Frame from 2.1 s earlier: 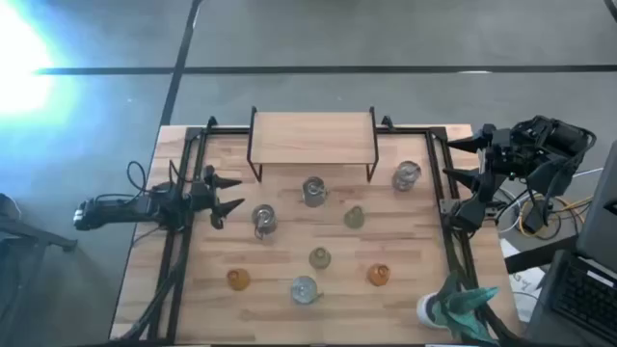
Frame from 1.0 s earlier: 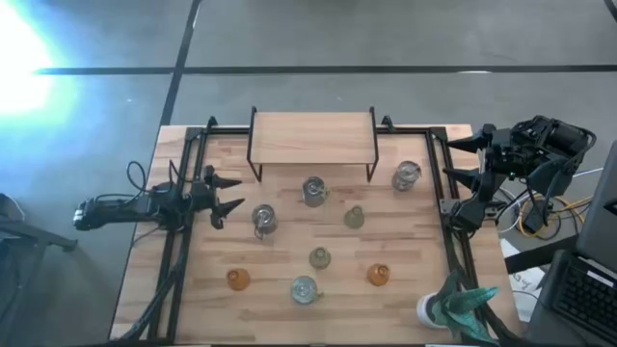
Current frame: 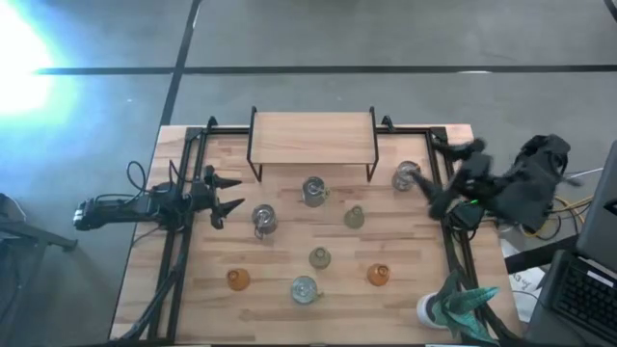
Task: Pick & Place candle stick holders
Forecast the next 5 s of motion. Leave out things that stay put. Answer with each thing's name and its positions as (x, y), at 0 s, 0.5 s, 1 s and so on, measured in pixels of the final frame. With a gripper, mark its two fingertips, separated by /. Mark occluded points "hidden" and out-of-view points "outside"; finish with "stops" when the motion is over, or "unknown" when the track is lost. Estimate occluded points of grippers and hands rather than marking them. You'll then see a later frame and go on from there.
robot's right gripper: (409, 169)/(427, 144) (385, 168)/(409, 153) (392, 185)/(417, 179) (389, 198)/(412, 195) (394, 198)/(418, 198) (394, 193)/(418, 194) (397, 188)/(421, 190) (393, 189)/(417, 189) (395, 183)/(418, 184) (394, 179)/(418, 180) (394, 173)/(418, 175)

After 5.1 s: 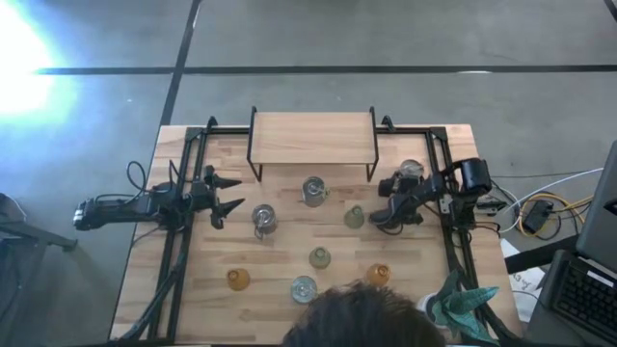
clear glass candle holder with handle: (409, 173) (411, 173) (411, 173) (418, 160) (426, 146) (429, 125) (407, 112) (376, 102) (357, 103) (354, 107) (354, 108)
robot's right gripper: (395, 172)/(418, 175) (397, 171)/(420, 173) (398, 170)/(418, 172) (405, 162)/(426, 165) (412, 144)/(435, 145) (415, 121)/(440, 122) (395, 109)/(420, 110) (361, 101)/(385, 100) (343, 104)/(365, 99) (339, 107)/(359, 101) (341, 109)/(361, 104)

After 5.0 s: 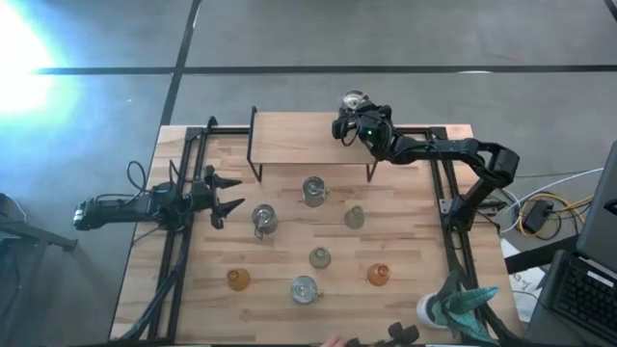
robot's right gripper: (341, 109)/(361, 104) (342, 111)/(361, 106) (342, 115)/(361, 109) (343, 116)/(363, 109) (342, 117)/(361, 109) (341, 117)/(362, 109) (342, 114)/(364, 105) (344, 110)/(366, 102) (349, 105)/(371, 95) (372, 99)/(396, 81) (396, 124)/(396, 101)

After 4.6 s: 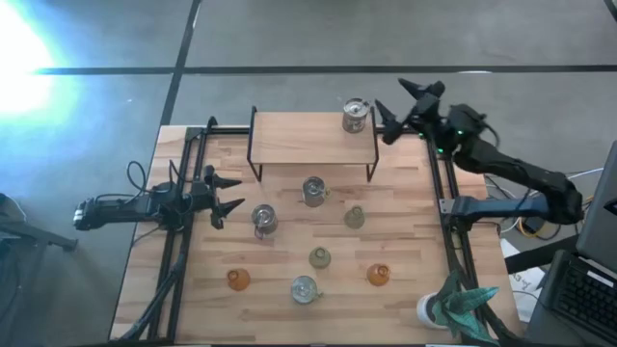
robot's right gripper: (377, 100)/(399, 81) (400, 128)/(394, 108) (428, 167)/(401, 147) (389, 172)/(383, 152) (381, 200)/(396, 182) (371, 230)/(389, 211) (359, 237)/(379, 219) (346, 249)/(363, 229) (349, 230)/(369, 215) (355, 219)/(372, 205) (359, 231)/(373, 219)

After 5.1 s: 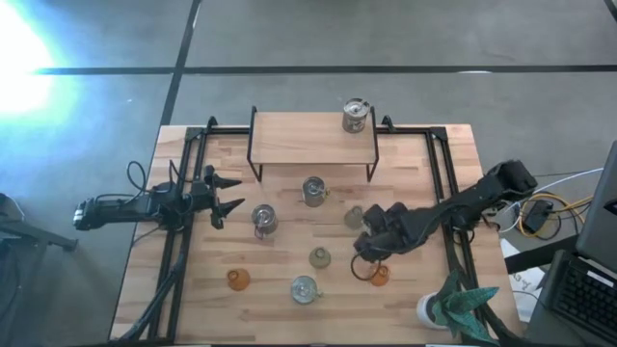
green glass candlestick holder: (354, 217) (354, 217) (354, 217) (354, 217) (354, 217) (354, 217) (354, 216) (354, 214) (353, 197) (344, 155) (325, 136)
robot's right gripper: (363, 233)/(376, 220) (362, 230)/(376, 218) (362, 230)/(375, 221) (357, 227)/(367, 219) (355, 224)/(364, 216) (352, 219)/(361, 211) (349, 215)/(358, 207) (349, 212)/(354, 208) (345, 191)/(350, 187) (337, 151)/(343, 147) (321, 131)/(327, 128)

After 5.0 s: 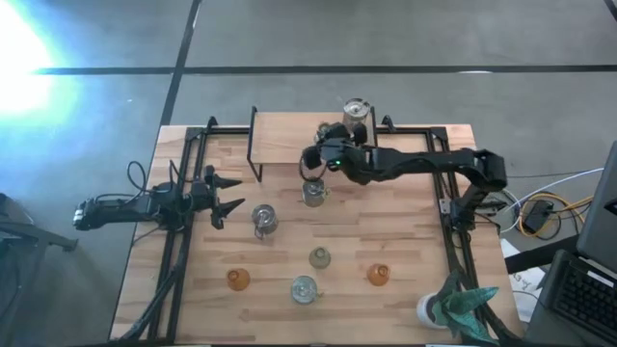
robot's right gripper: (321, 131)/(327, 128) (319, 127)/(326, 125) (323, 129)/(329, 127) (325, 129)/(332, 127) (321, 127)/(333, 122) (323, 119)/(337, 113) (330, 113)/(344, 103) (353, 144)/(365, 132) (351, 186)/(360, 172) (335, 202)/(344, 190) (327, 203)/(338, 193)

